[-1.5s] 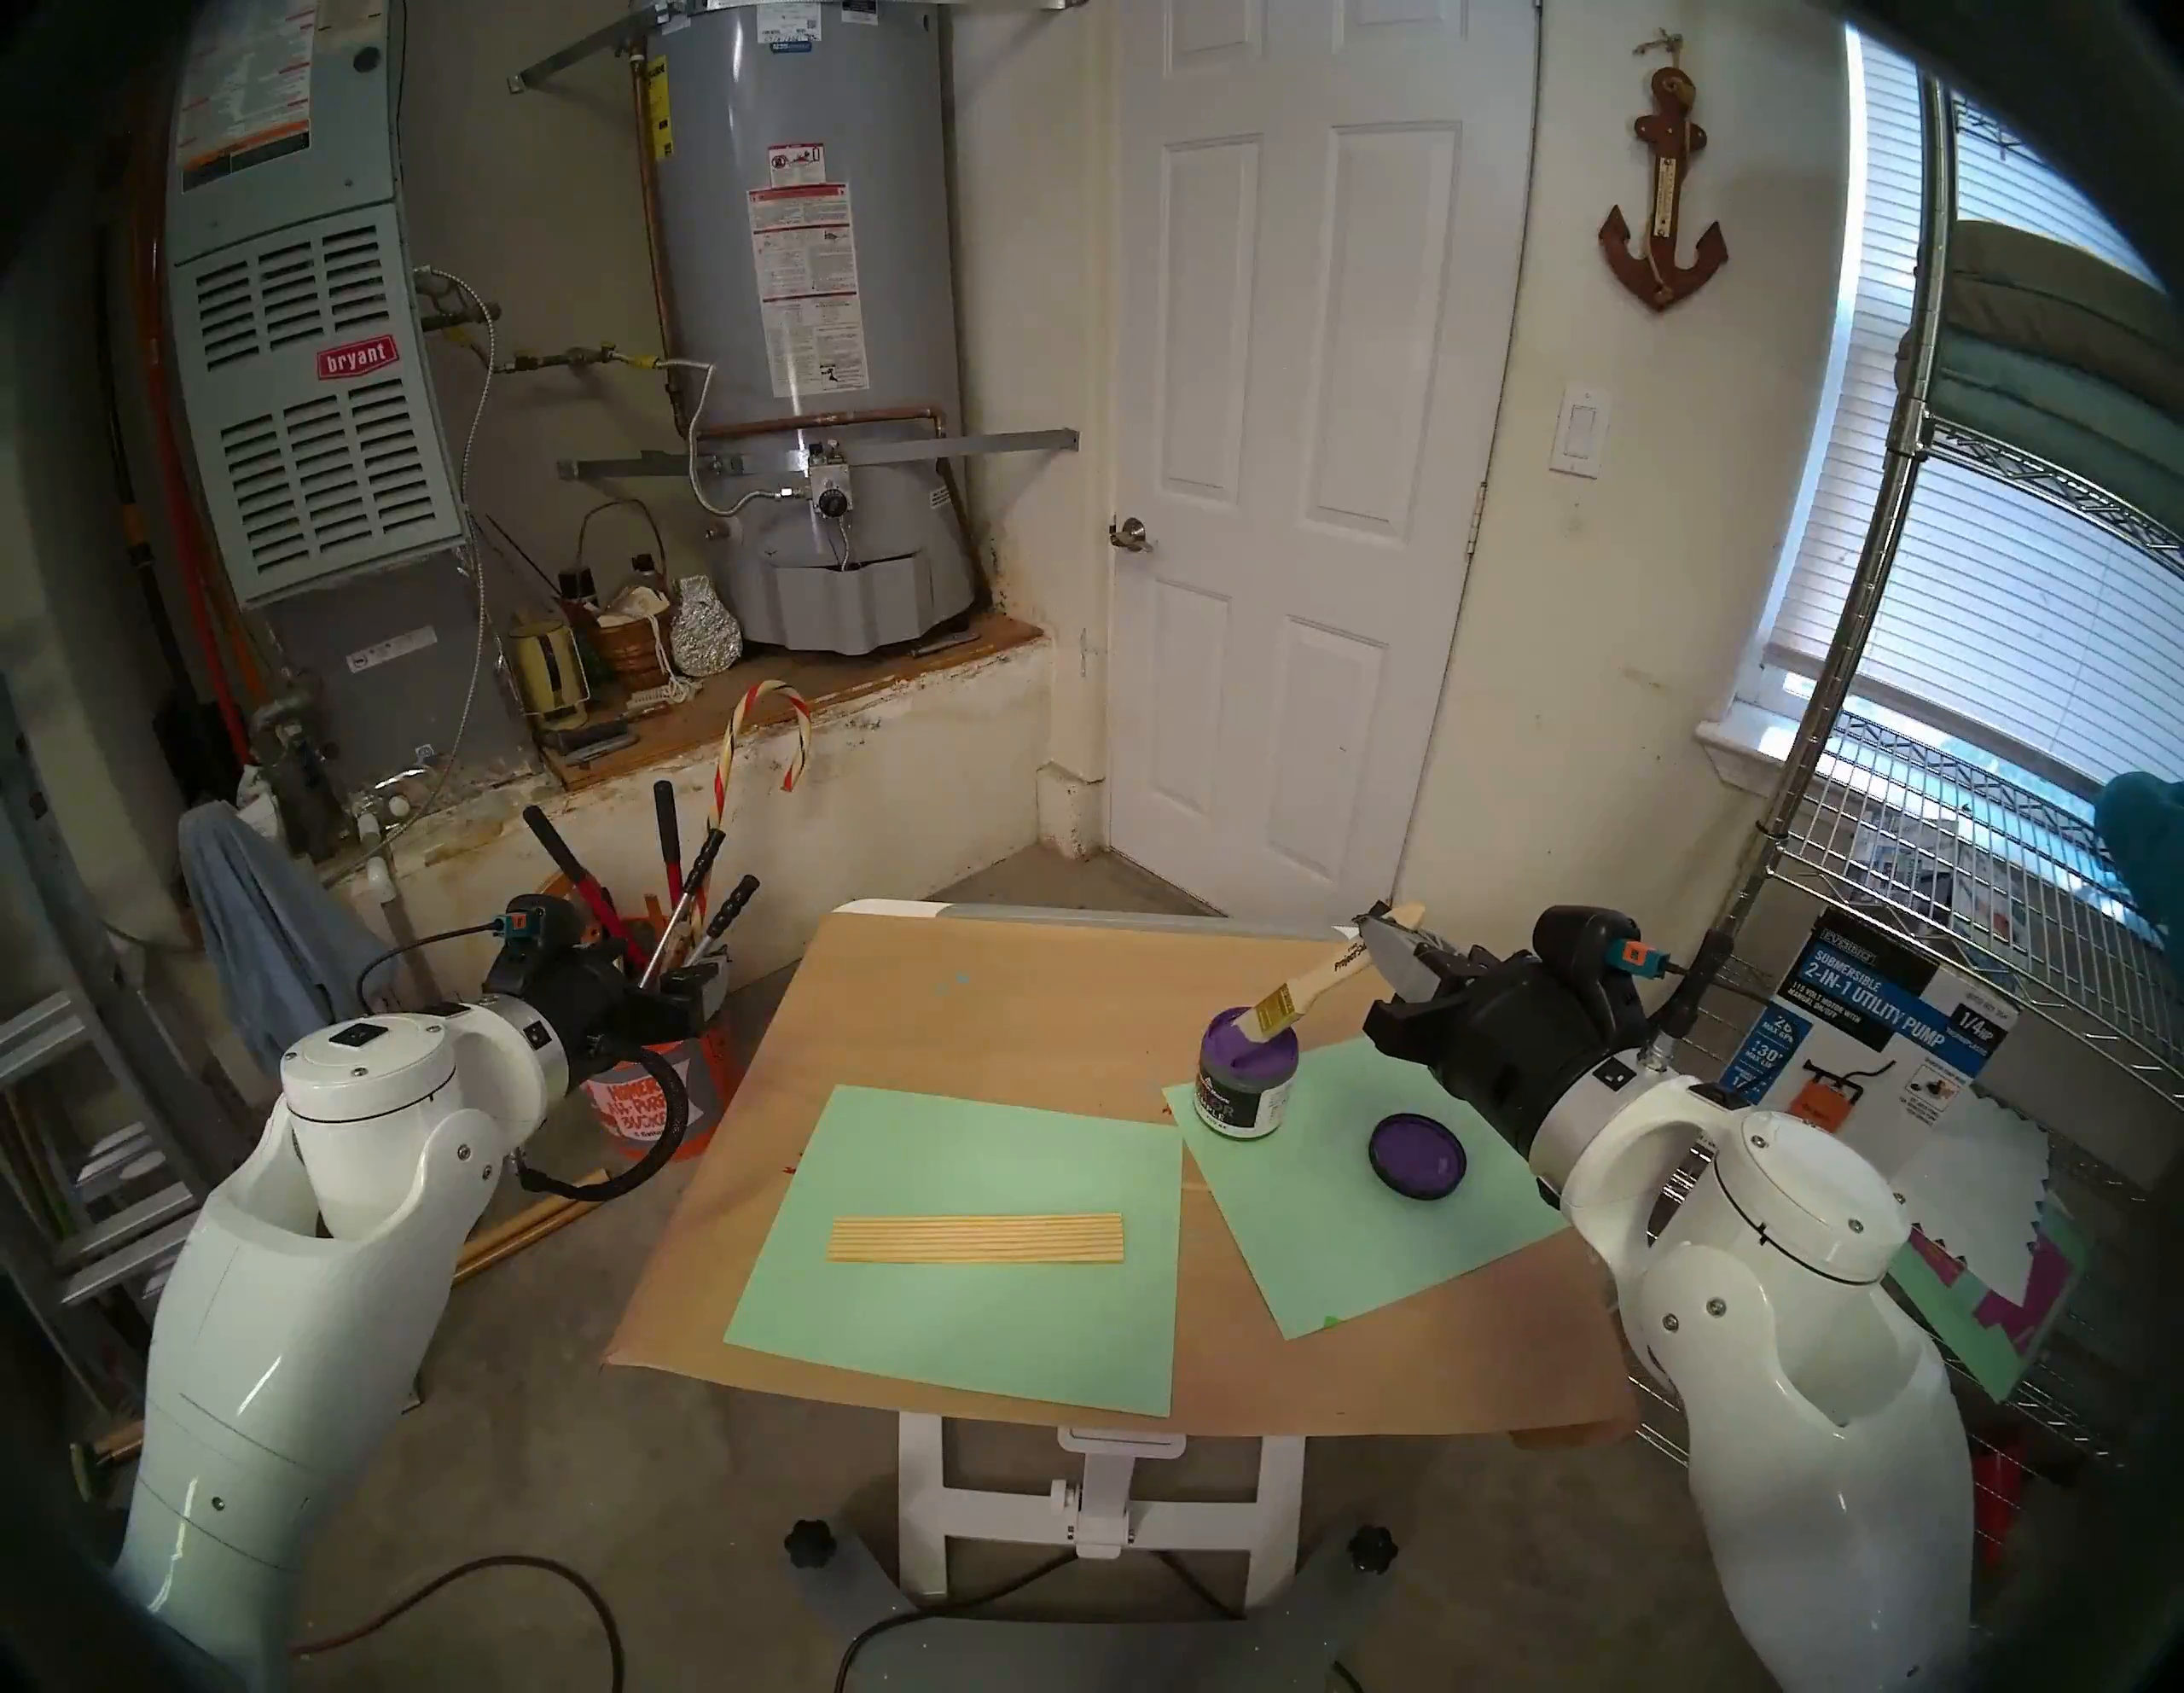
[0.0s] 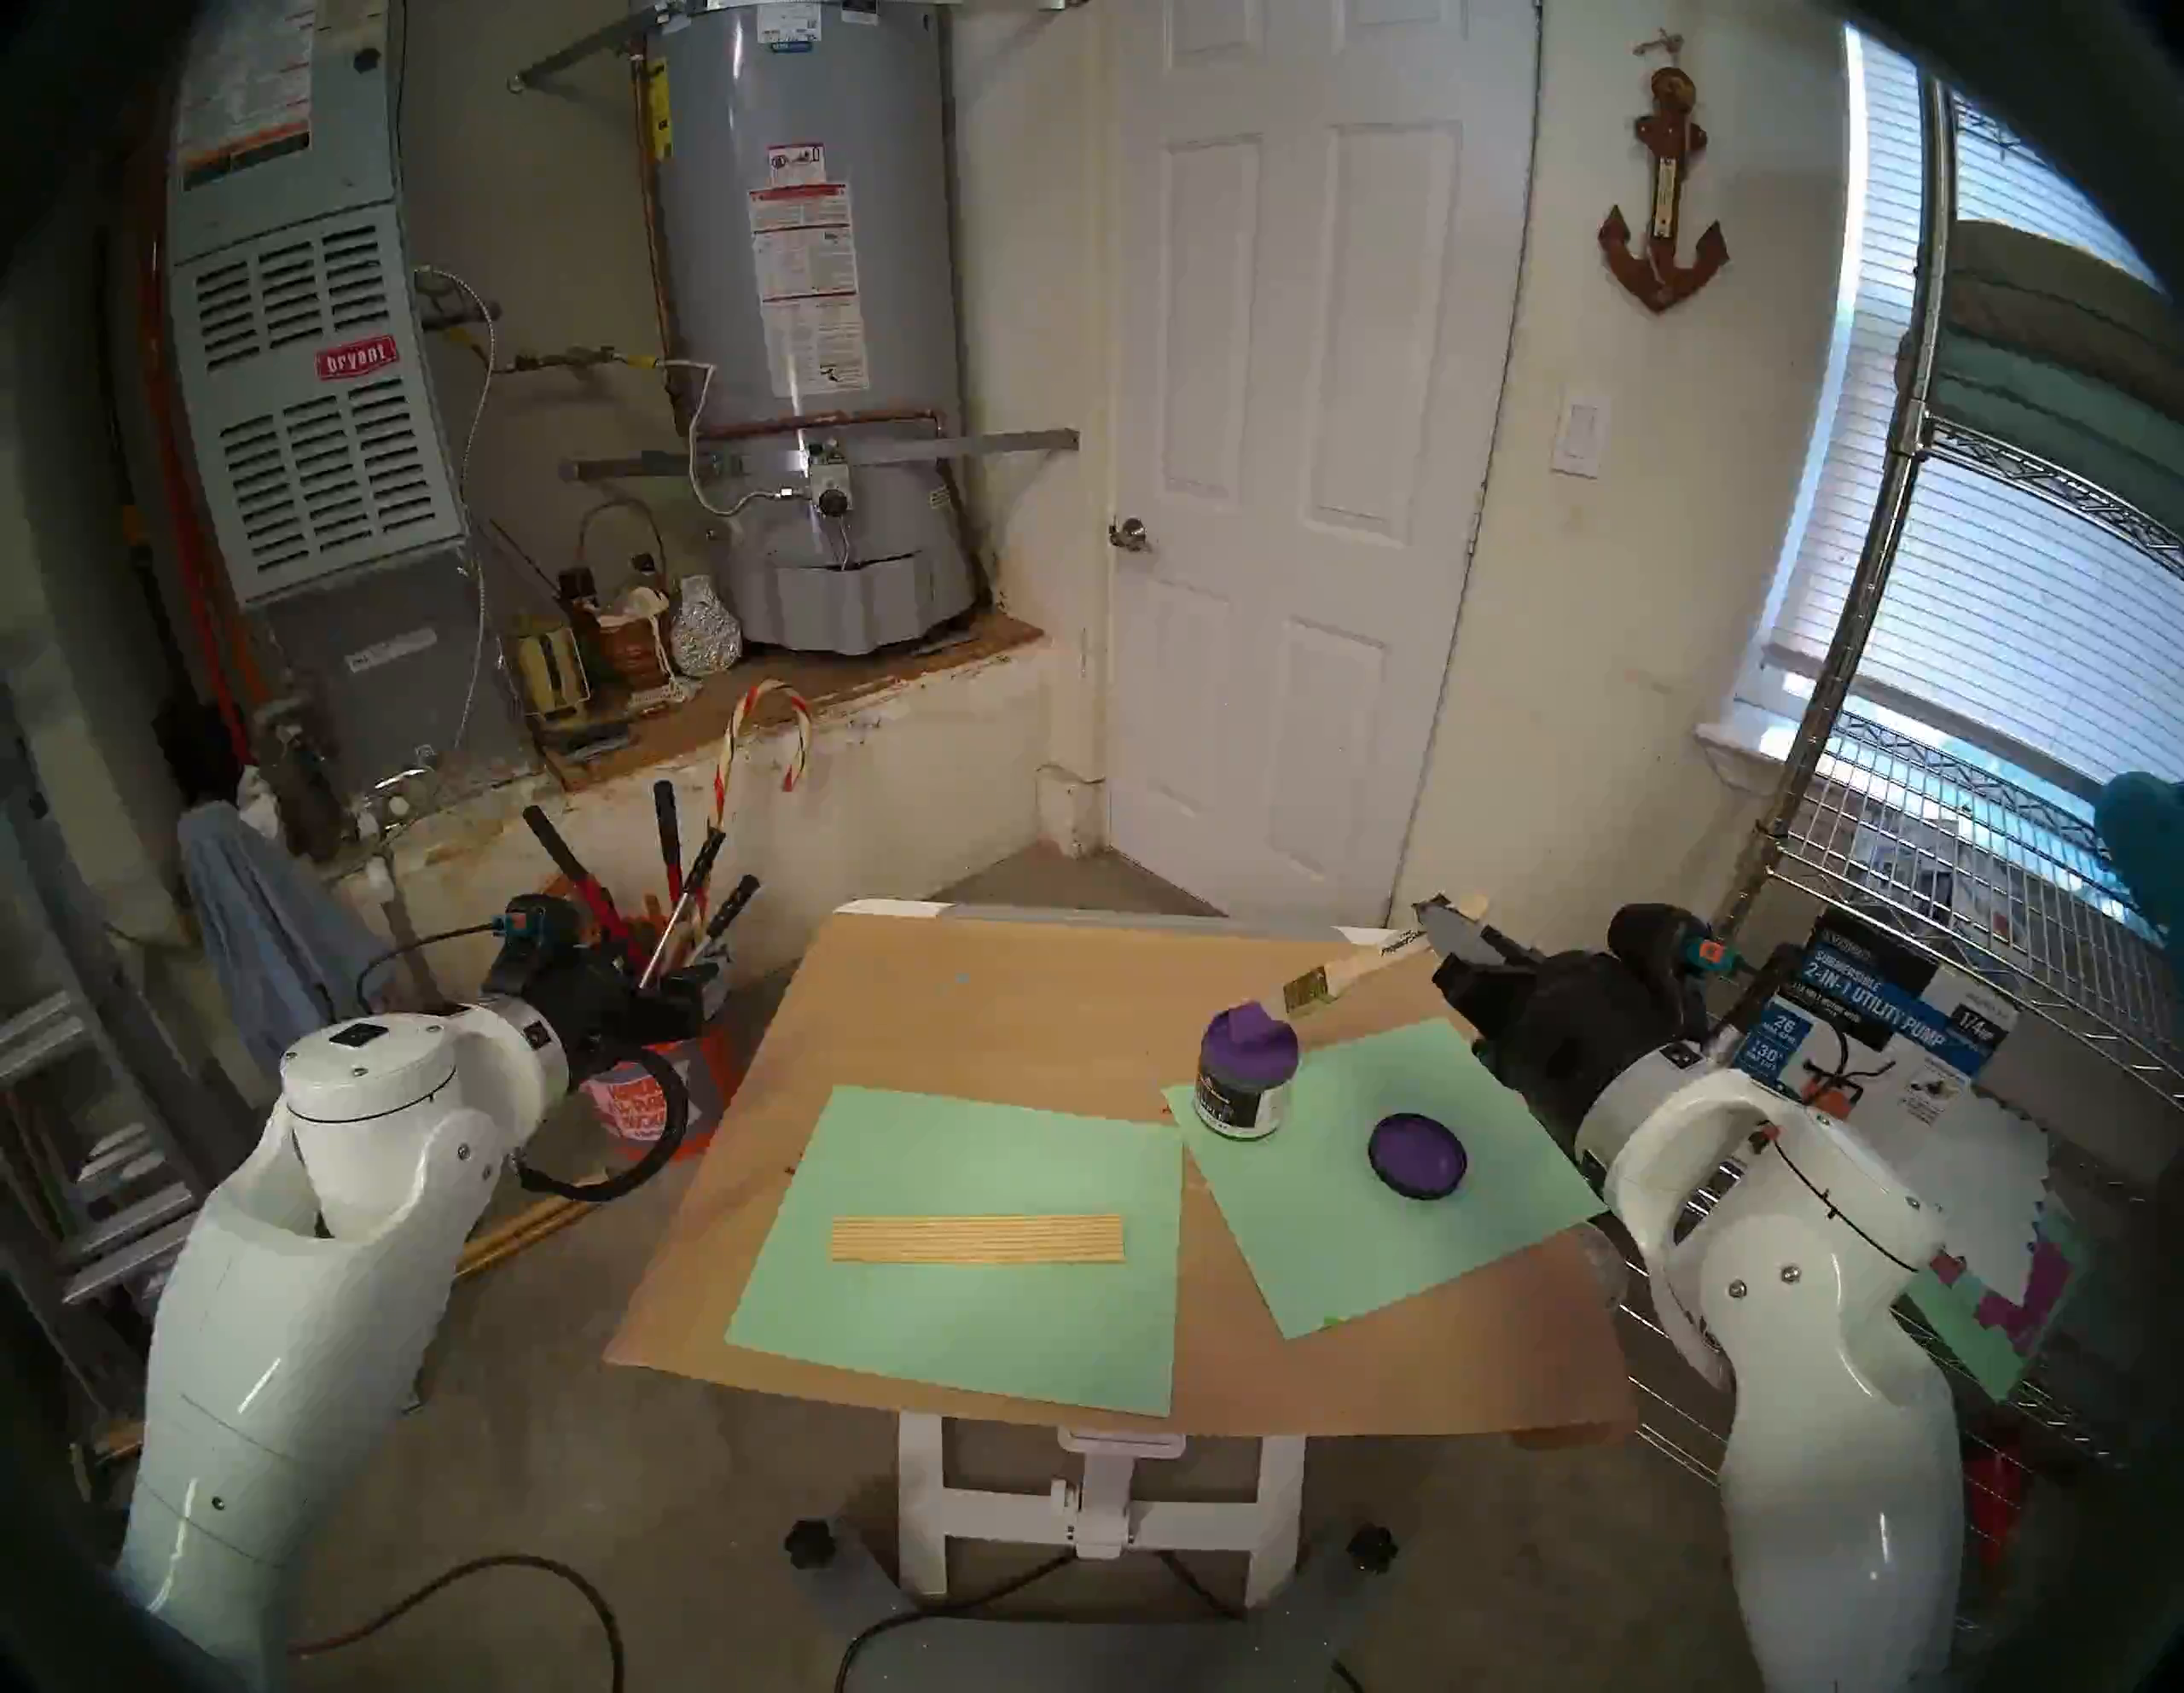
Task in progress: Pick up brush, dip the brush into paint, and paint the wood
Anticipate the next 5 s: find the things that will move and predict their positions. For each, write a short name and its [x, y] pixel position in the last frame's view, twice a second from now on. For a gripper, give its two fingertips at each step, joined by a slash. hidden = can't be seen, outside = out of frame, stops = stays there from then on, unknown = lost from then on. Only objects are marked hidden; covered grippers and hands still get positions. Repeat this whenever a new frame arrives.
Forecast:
wooden-handled paintbrush: [1344, 973] [1325, 989] [1305, 1004] [1237, 1047] [1115, 1122] [1036, 1169] [993, 1181] [971, 1183] [962, 1191] stops
robot's right gripper: [1432, 909]/[1428, 908] [1435, 915]/[1432, 913] [1447, 904]/[1444, 902] [1345, 991]/[1343, 989] [1228, 1056]/[1226, 1054] [1145, 1111]/[1143, 1109] [1092, 1120]/[1089, 1117] [1076, 1125]/[1073, 1123] [1062, 1135]/[1059, 1133] [1044, 1135]/[1042, 1133] [1039, 1136]/[1036, 1134]

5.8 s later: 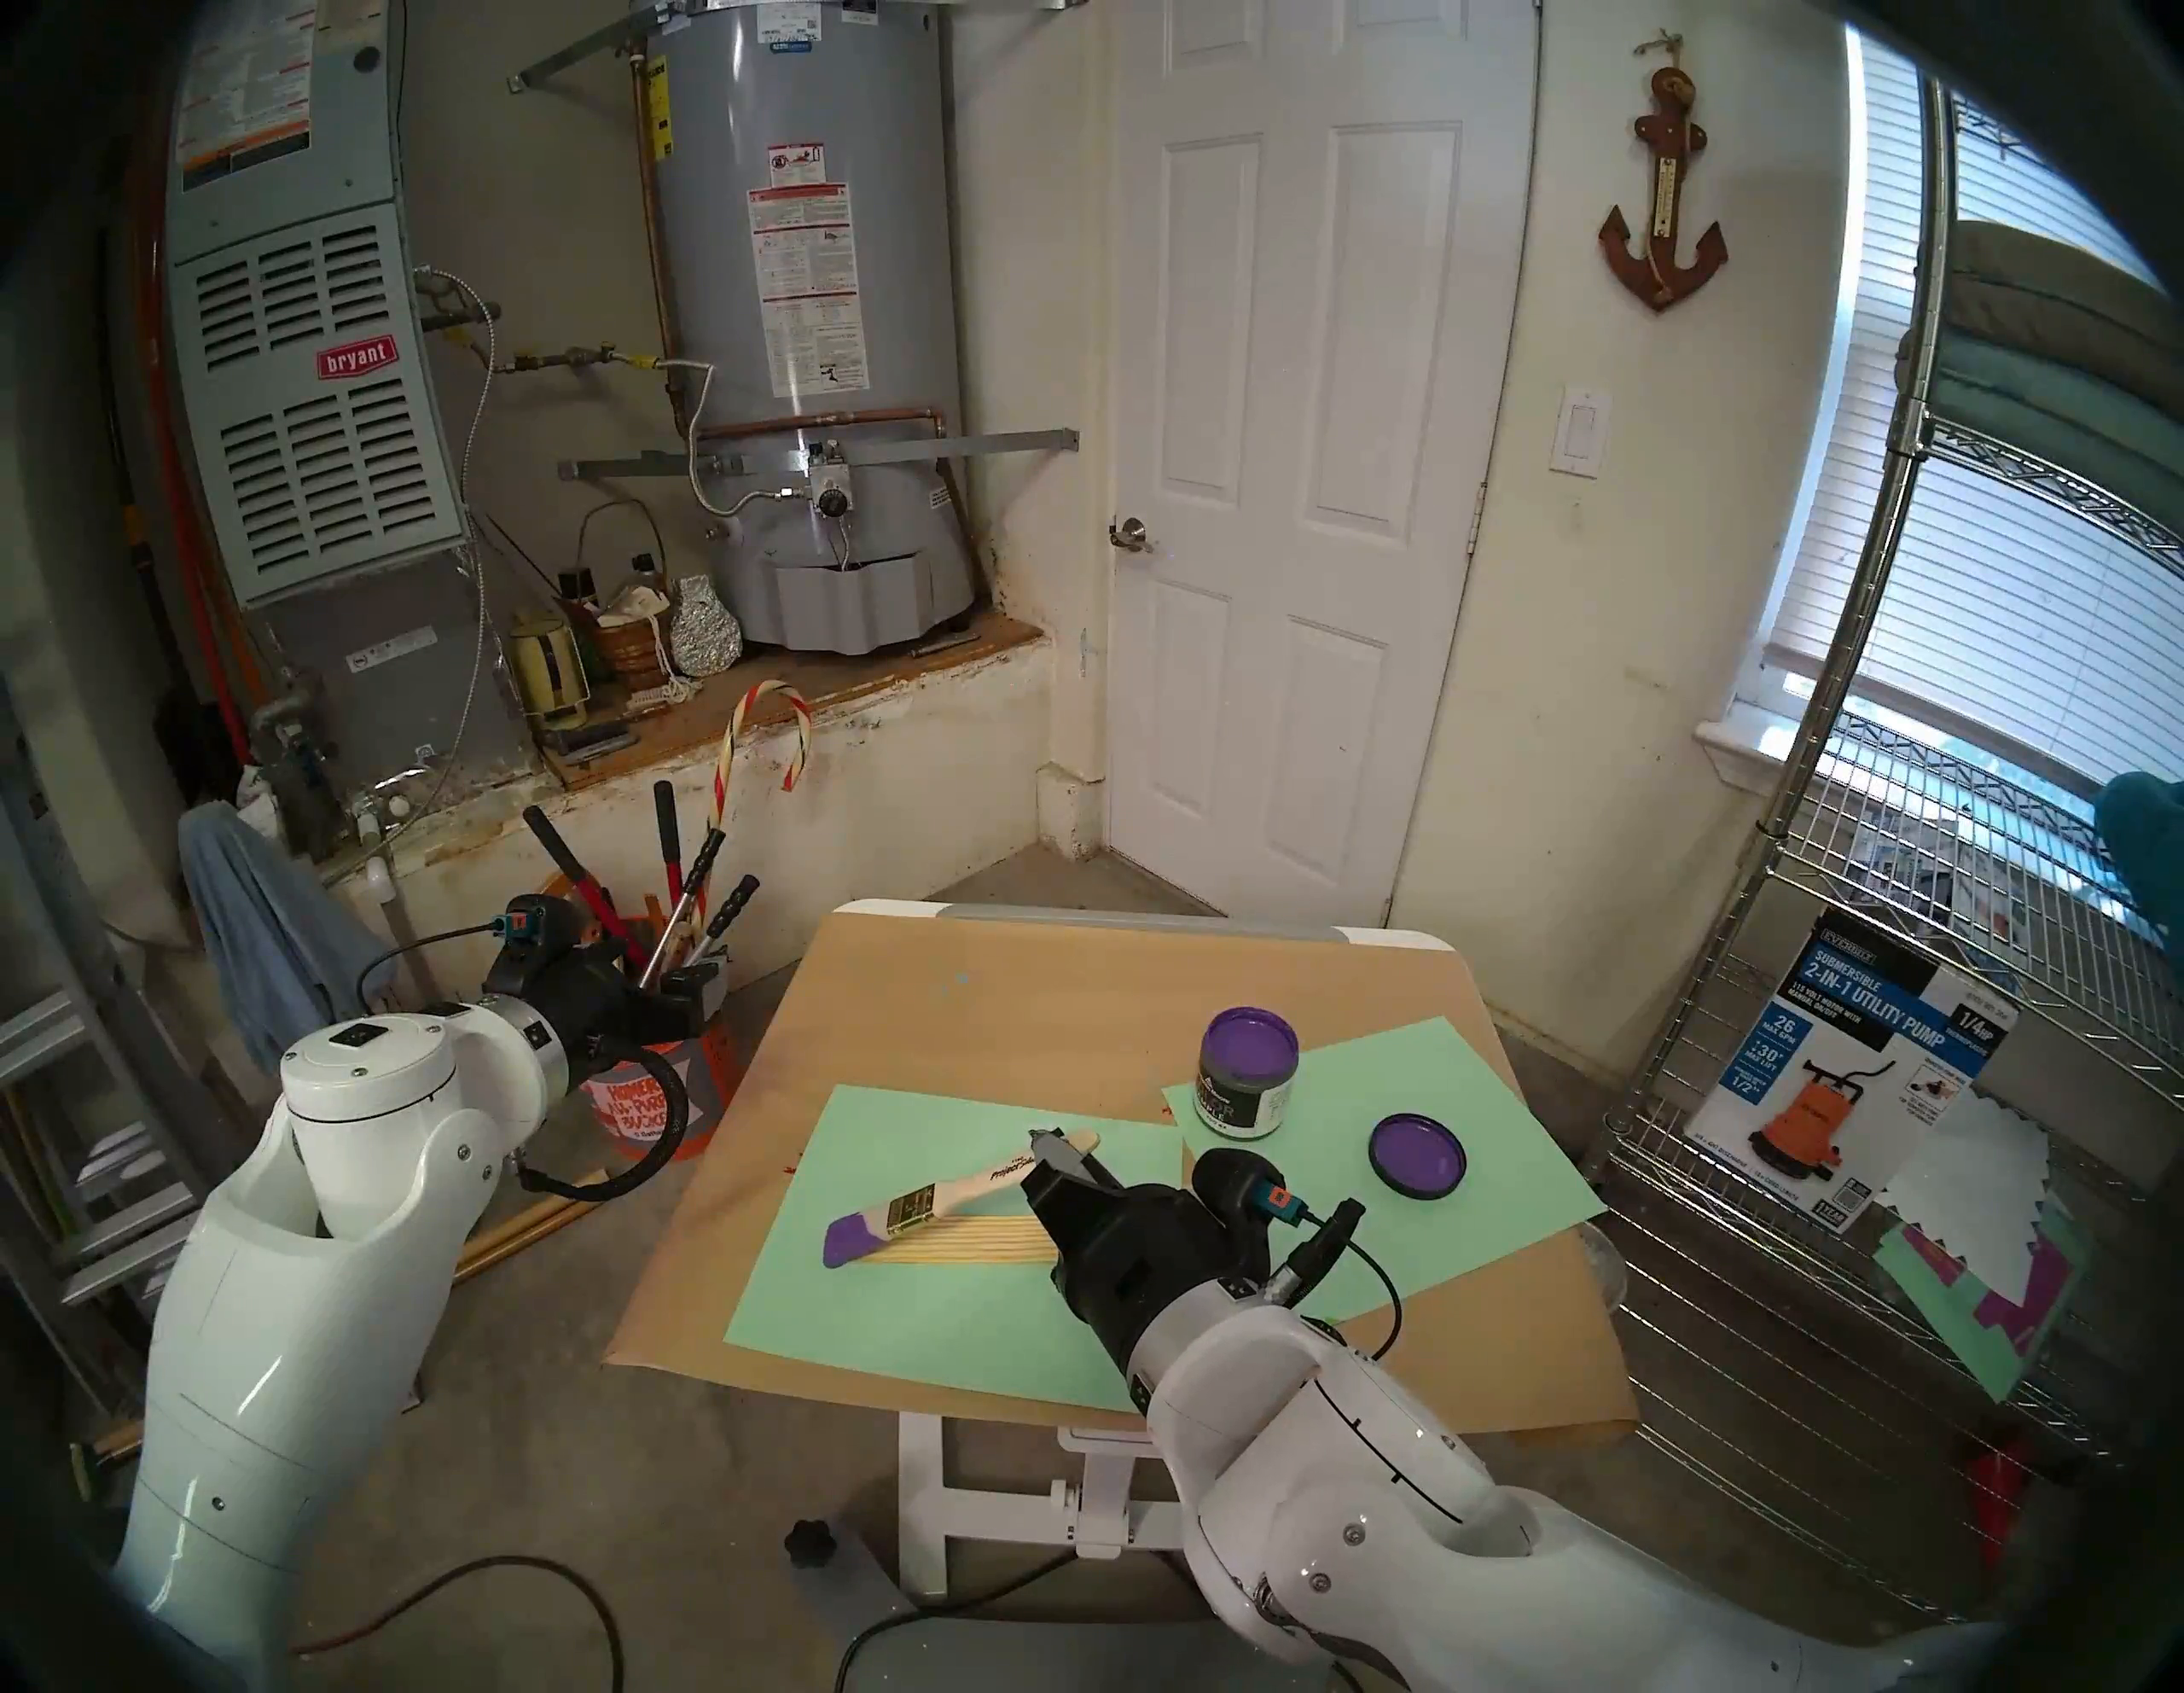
wooden-handled paintbrush: [952, 1195] [962, 1195] [986, 1191] [1005, 1197] [1023, 1203] [1046, 1206] [1071, 1208] [1093, 1208] [1114, 1208] [1136, 1208] [1160, 1208]
robot's right gripper: [1046, 1141]/[1043, 1139] [1054, 1143]/[1051, 1141] [1079, 1139]/[1077, 1136] [1100, 1156]/[1098, 1154] [1119, 1157]/[1116, 1155] [1143, 1155]/[1141, 1153] [1170, 1160]/[1167, 1158] [1189, 1161]/[1187, 1159] [1209, 1162]/[1207, 1160] [1232, 1164]/[1229, 1161] [1255, 1164]/[1252, 1161]

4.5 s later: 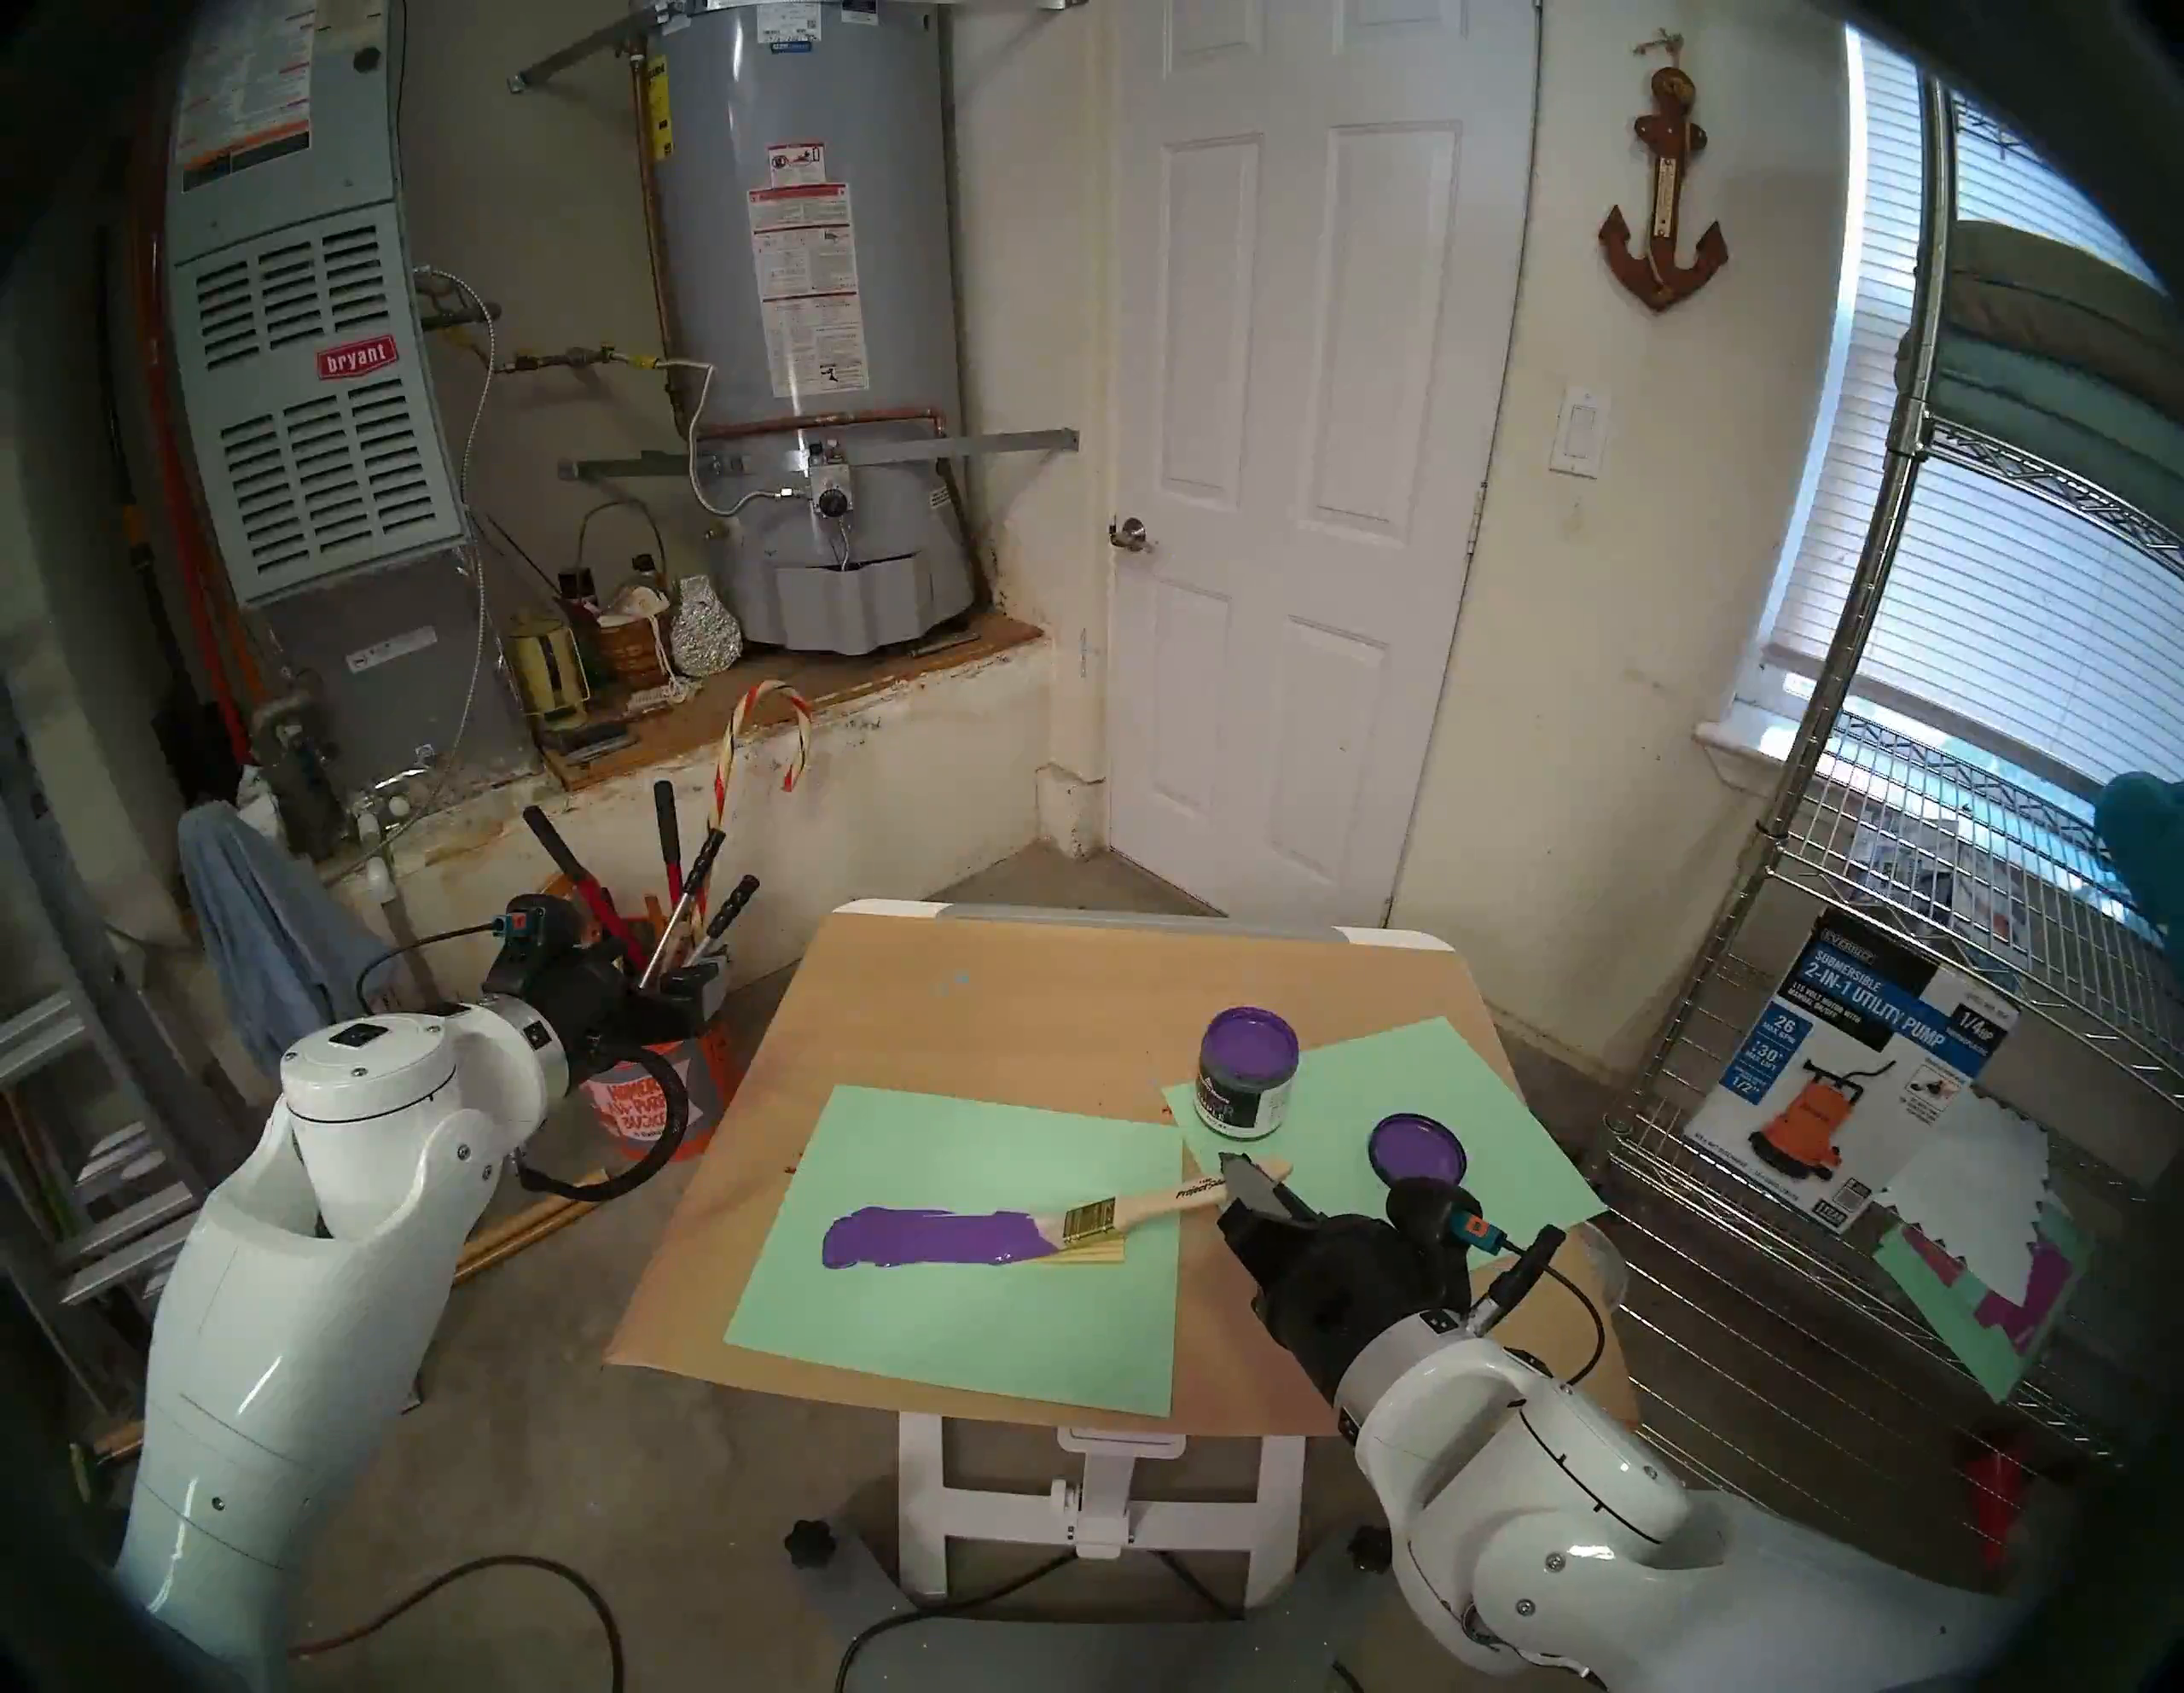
wooden-handled paintbrush: [1136, 1208] [1160, 1208] [1182, 1208] [1203, 1208] [1224, 1208] [1250, 1208] [1268, 1206] [1261, 1193] [1173, 1195] [1048, 1219] [997, 1187]
robot's right gripper: [1232, 1164]/[1229, 1161] [1255, 1164]/[1252, 1161] [1276, 1165]/[1273, 1164] [1299, 1160]/[1296, 1159] [1317, 1163]/[1314, 1161] [1346, 1162]/[1343, 1161] [1362, 1160]/[1359, 1158] [1364, 1137]/[1361, 1134] [1276, 1136]/[1274, 1134] [1150, 1163]/[1147, 1161] [1091, 1137]/[1089, 1135]

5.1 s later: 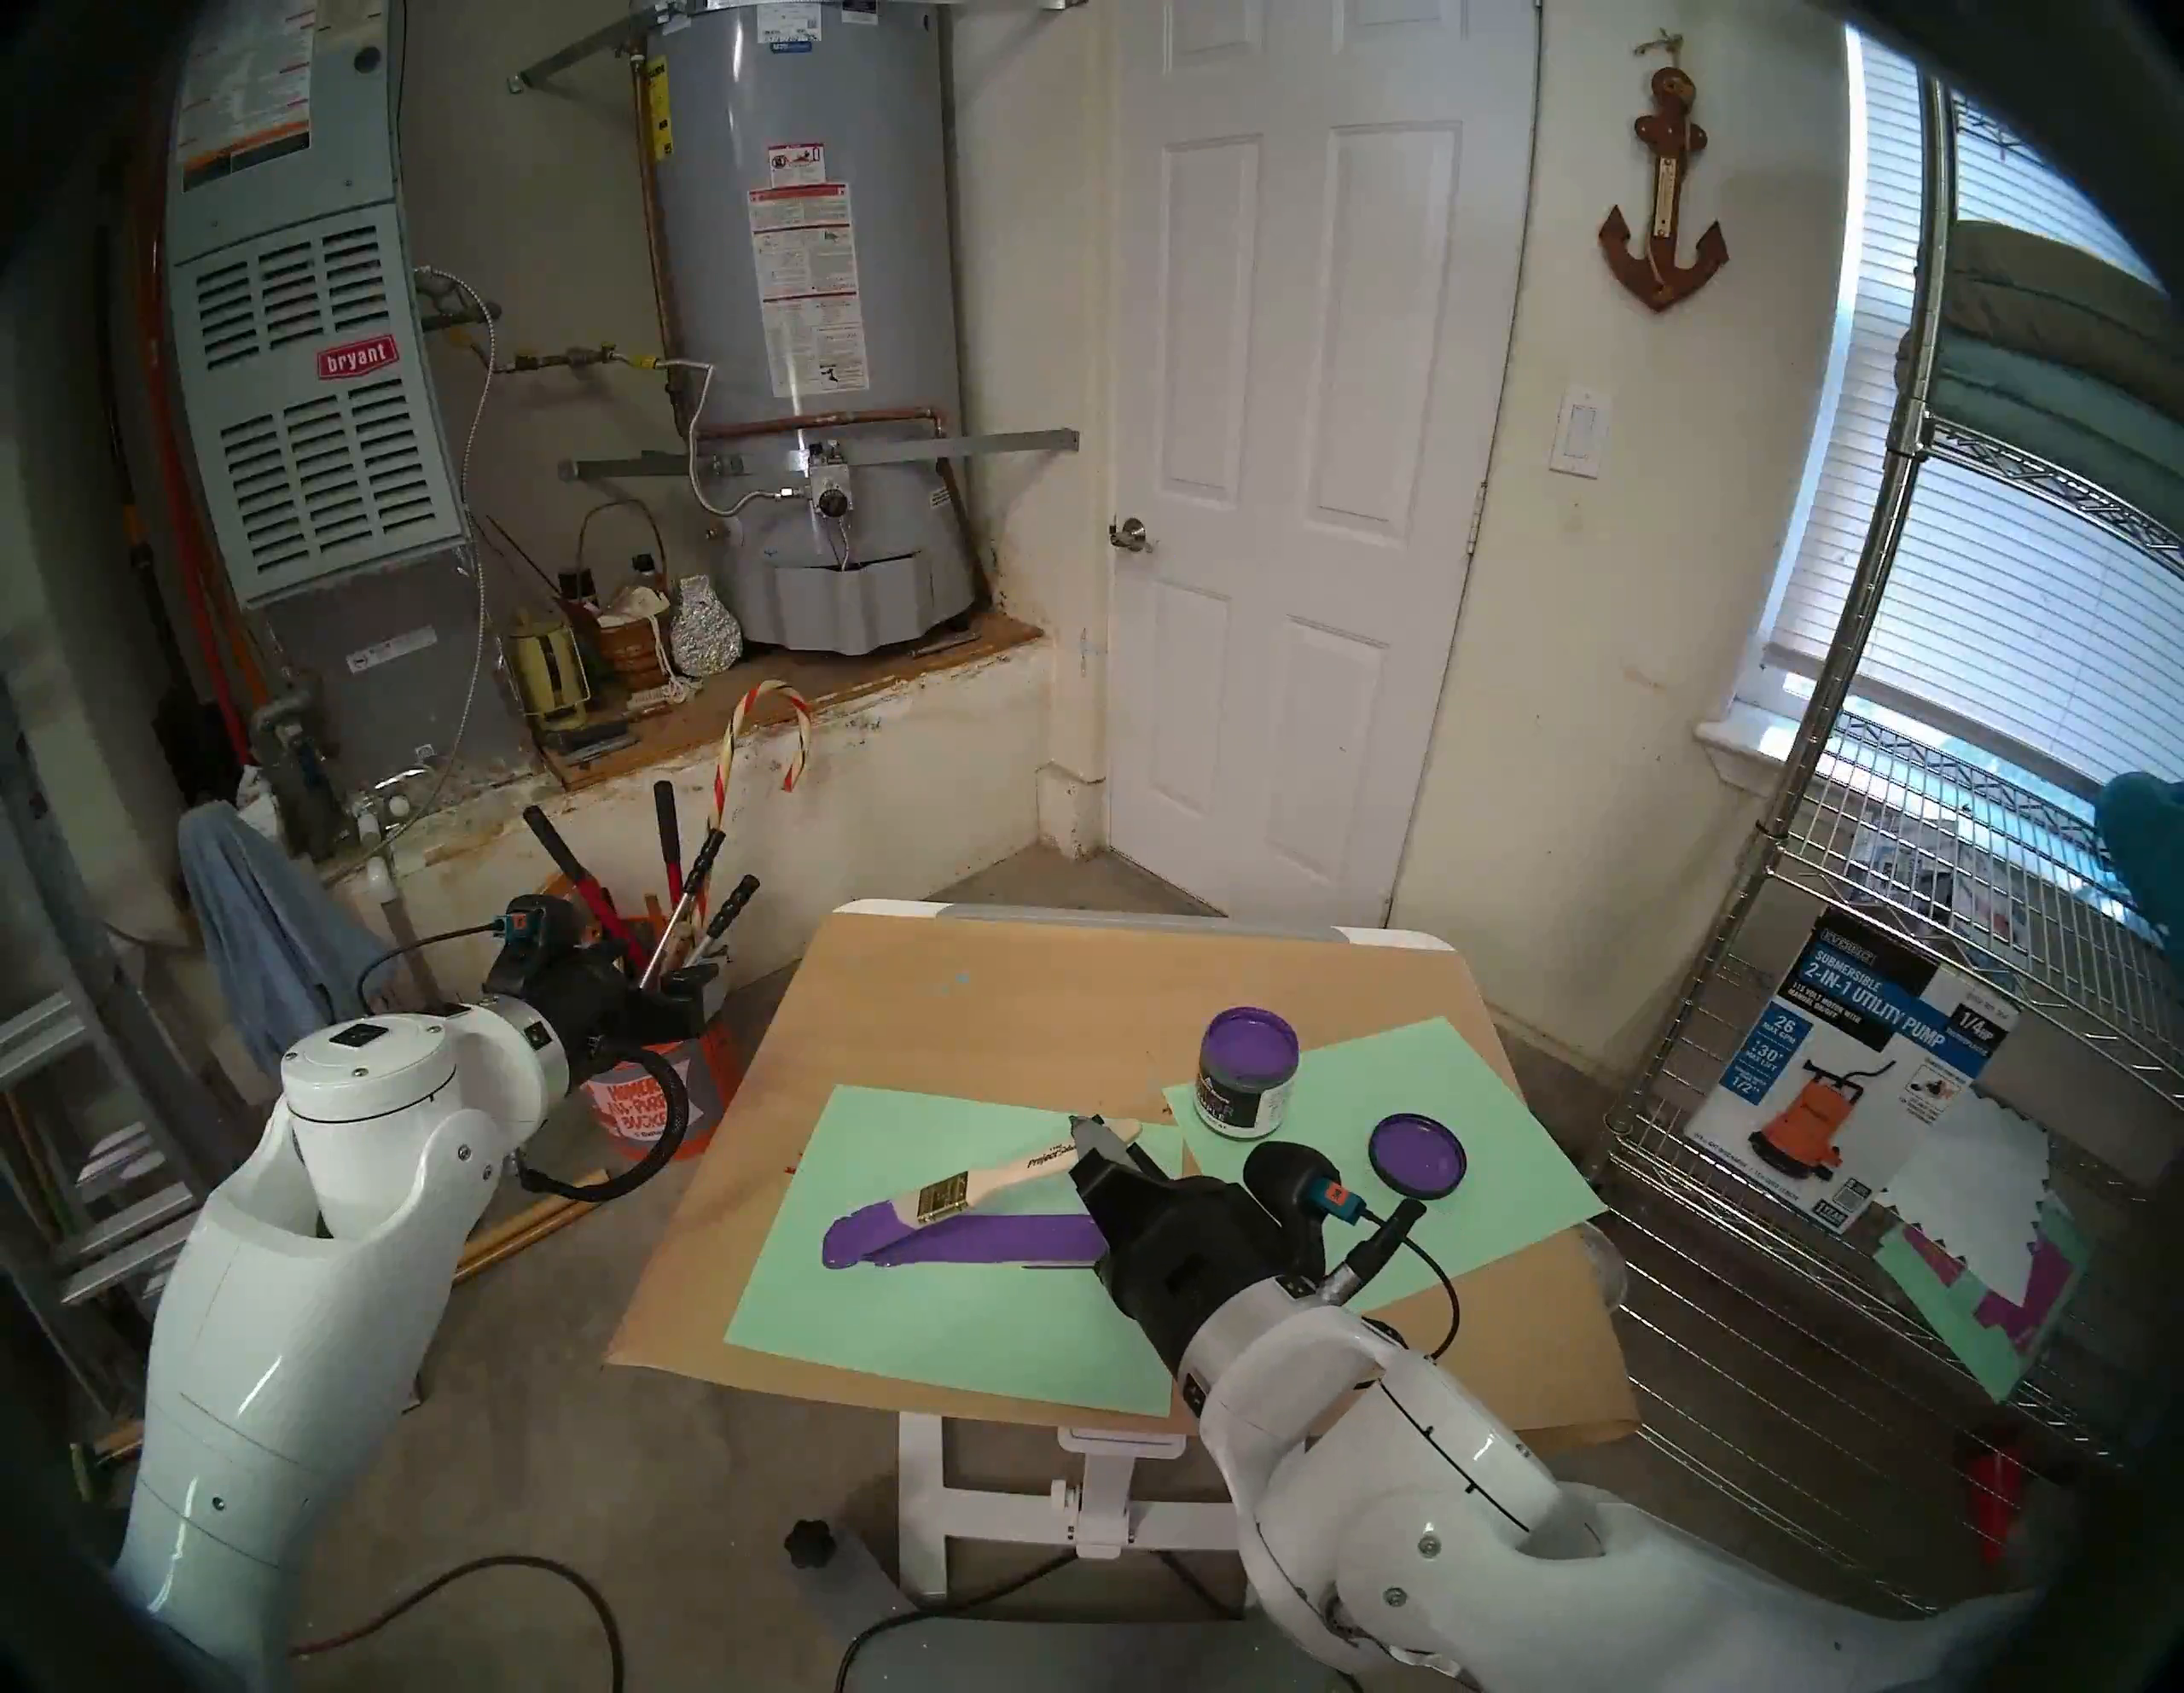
wooden-handled paintbrush: [986, 1181] [973, 1167] [959, 1174] [967, 1184] [978, 1192] [1006, 1198] [1033, 1203] [1065, 1207] [1101, 1212] [1136, 1215] [1173, 1217]
robot's right gripper: [1087, 1131]/[1085, 1129] [1072, 1115]/[1069, 1112] [1053, 1121]/[1050, 1119] [1062, 1134]/[1059, 1132] [1065, 1140]/[1062, 1138] [1094, 1146]/[1092, 1144] [1128, 1150]/[1125, 1148] [1158, 1159]/[1155, 1158] [1194, 1170]/[1191, 1168] [1230, 1169]/[1226, 1168] [1269, 1173]/[1266, 1172]

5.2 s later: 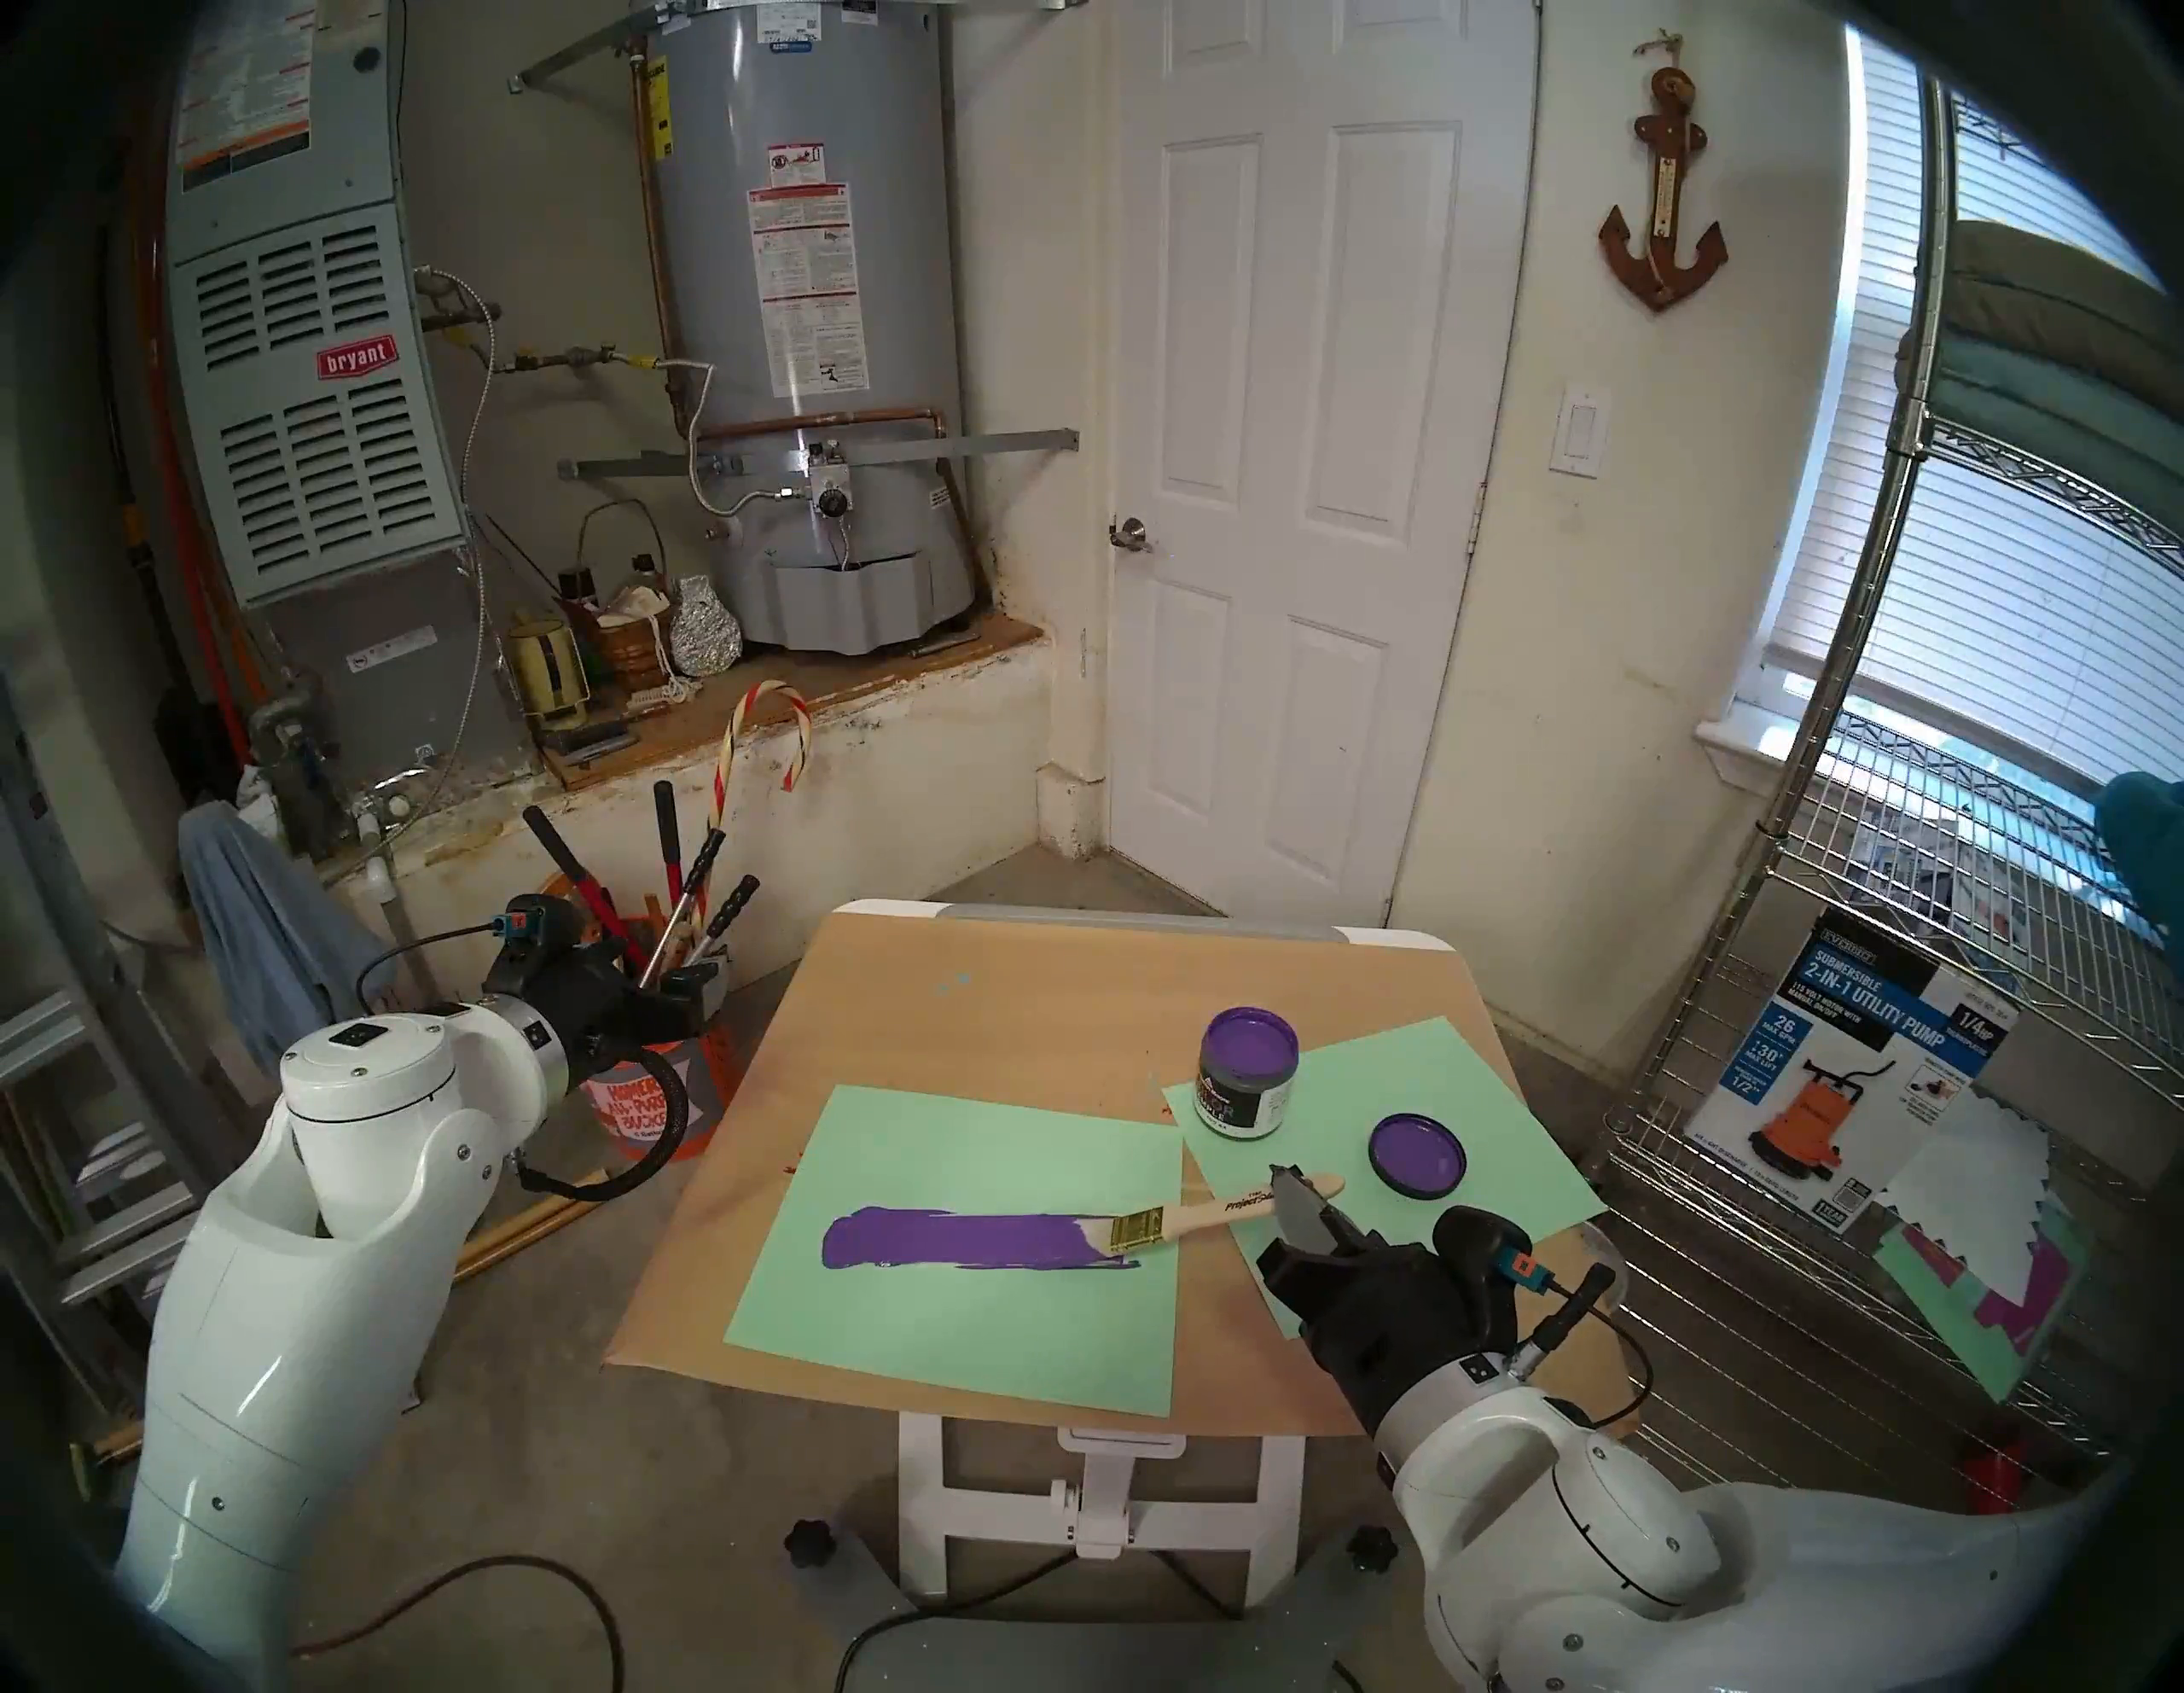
wooden-handled paintbrush: [1187, 1219] [1218, 1215] [1234, 1205] [1250, 1195] [1266, 1184] [1235, 1132] [1205, 1079] [1327, 1010] [1488, 1008] [1562, 1040] [1571, 1068]
robot's right gripper: [1281, 1176]/[1278, 1174] [1314, 1174]/[1311, 1173] [1342, 1169]/[1339, 1167] [1357, 1160]/[1354, 1158] [1357, 1129]/[1354, 1127] [1343, 1109]/[1341, 1107] [1316, 1040]/[1315, 1037] [1441, 988]/[1440, 985] [1611, 981]/[1610, 978] [1666, 1016]/[1665, 1013] [1674, 1054]/[1673, 1051]

